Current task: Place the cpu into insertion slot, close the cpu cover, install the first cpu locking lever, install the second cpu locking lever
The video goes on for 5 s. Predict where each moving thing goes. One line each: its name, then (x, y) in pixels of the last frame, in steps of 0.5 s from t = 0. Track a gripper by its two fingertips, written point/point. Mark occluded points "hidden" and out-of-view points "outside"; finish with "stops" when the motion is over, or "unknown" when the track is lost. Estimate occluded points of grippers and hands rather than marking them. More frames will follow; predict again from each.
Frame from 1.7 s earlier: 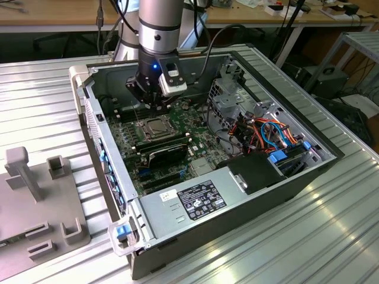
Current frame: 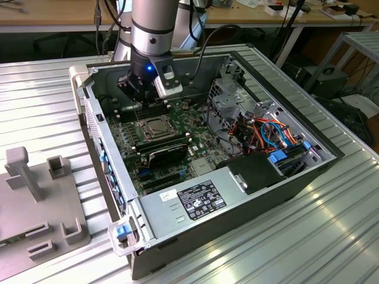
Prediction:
gripper: (145, 111)/(145, 111) (145, 111)/(144, 111) (144, 111)/(144, 111) (144, 111)/(144, 111) (142, 111)/(142, 111) (137, 111)/(136, 111) (132, 112)/(132, 112) stops

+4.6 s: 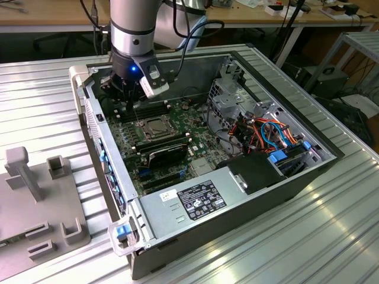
metal CPU locking lever: (135, 112) (138, 113) (141, 113) (144, 113) (147, 114) stops
gripper: (130, 110)/(130, 110) (132, 109)/(132, 109) (136, 109)/(136, 109) (144, 108)/(144, 108) (147, 108)/(147, 108) stops

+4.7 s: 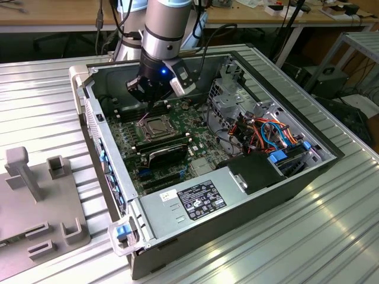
gripper: (149, 109)/(149, 109) (150, 108)/(149, 108) (149, 107)/(149, 107) (151, 107)/(151, 107) (153, 107)/(153, 107) (156, 107)/(155, 107) (157, 107)/(157, 107) (157, 109)/(157, 109) stops

